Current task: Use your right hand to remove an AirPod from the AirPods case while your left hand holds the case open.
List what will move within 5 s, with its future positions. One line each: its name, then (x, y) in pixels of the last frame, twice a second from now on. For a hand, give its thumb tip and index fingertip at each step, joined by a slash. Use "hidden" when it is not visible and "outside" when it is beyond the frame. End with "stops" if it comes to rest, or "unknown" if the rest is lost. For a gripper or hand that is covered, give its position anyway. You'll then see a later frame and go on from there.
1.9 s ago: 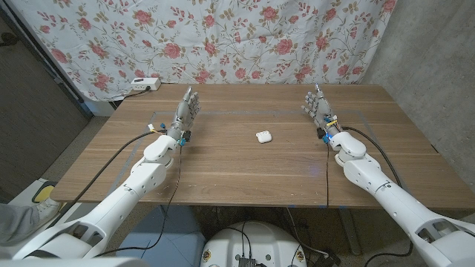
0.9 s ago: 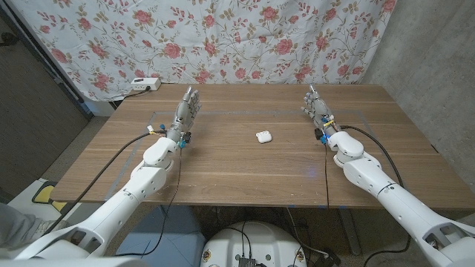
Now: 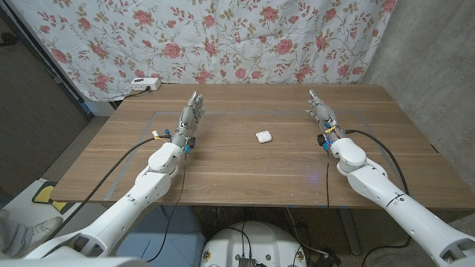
right robot hand: (310, 90)/(310, 100) (308, 93)/(311, 100) (305, 96)/(312, 101) (302, 100)/(313, 101) (298, 104)/(312, 102) (295, 108)/(311, 105) (292, 111)/(310, 107) (288, 114)/(307, 108) (283, 117)/(304, 108) (278, 119)/(300, 108) (272, 122)/(295, 108)

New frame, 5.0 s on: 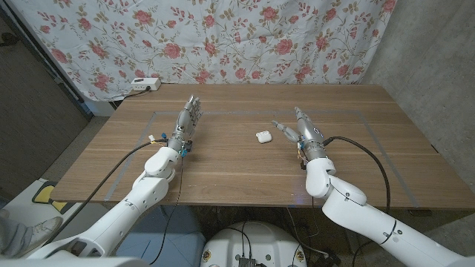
right robot hand: (272, 122)/(295, 108) (269, 124)/(292, 108) (265, 126)/(288, 108) (262, 128)/(284, 108) (259, 131)/(281, 110) (256, 133)/(277, 112) (253, 134)/(274, 112) (252, 134)/(272, 112) stops

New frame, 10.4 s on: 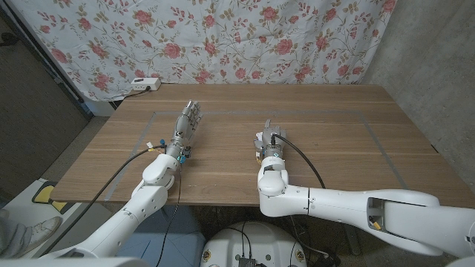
white AirPods case: (264, 137) (264, 137) (264, 137) (264, 137) (263, 137) (263, 137) (262, 136) (263, 135) (263, 130) (268, 122) (271, 116)
left robot hand: (191, 101)/(197, 102) (191, 101)/(197, 103) (190, 102)/(196, 103) (190, 103)/(196, 104) (189, 103)/(195, 104) (189, 104)/(195, 105) (189, 103)/(196, 105) (191, 102)/(198, 104) (193, 100)/(199, 101) (195, 98)/(201, 99) (199, 96)/(205, 97)
right robot hand: (255, 141)/(268, 119) (255, 141)/(268, 121) (255, 142)/(269, 121) (256, 142)/(268, 122) (256, 142)/(268, 122) (257, 142)/(267, 122) (257, 141)/(267, 122) (257, 139)/(268, 120) (258, 134)/(270, 115) (262, 126)/(275, 108) (266, 119)/(280, 101)

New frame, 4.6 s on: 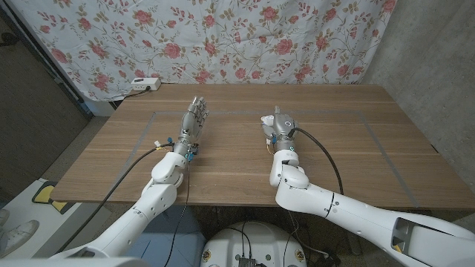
white AirPods case: (269, 121) (272, 114) (272, 107) (273, 101) (273, 96) (274, 91) (273, 88) (270, 88) (268, 87) (265, 87) (263, 90)
left robot hand: (196, 97)/(202, 98) (200, 96)/(206, 97) (207, 98)/(211, 97) (223, 104)/(218, 96) (227, 101)/(221, 92) (232, 98)/(225, 90) (235, 99)/(226, 91) (239, 101)/(230, 95) (243, 103)/(235, 99) (248, 105)/(240, 101) (253, 105)/(245, 99)
right robot hand: (263, 125)/(277, 106) (266, 118)/(281, 99) (266, 109)/(281, 92) (266, 102)/(284, 86) (266, 98)/(284, 82) (268, 92)/(288, 80) (267, 88)/(288, 79) (264, 89)/(285, 79) (261, 89)/(282, 79) (258, 90)/(280, 79) (256, 92)/(278, 81)

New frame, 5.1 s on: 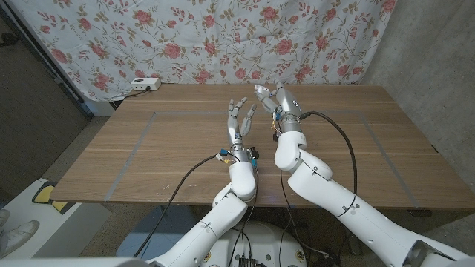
white AirPods case: (263, 90) (261, 93) (262, 94) (262, 96) (260, 98) stops
left robot hand: (255, 105)/(246, 99) (260, 103)/(253, 101) (262, 105)/(255, 101) (263, 106)/(256, 102) (262, 108)/(255, 103) (262, 109)/(255, 104) (262, 110)/(256, 104) (261, 111)/(256, 105) stops
right robot hand: (256, 92)/(278, 82) (255, 93)/(275, 83) (256, 95)/(274, 84) (256, 96)/(273, 85) (254, 99)/(271, 87) (253, 99)/(269, 88) (254, 100)/(270, 89) stops

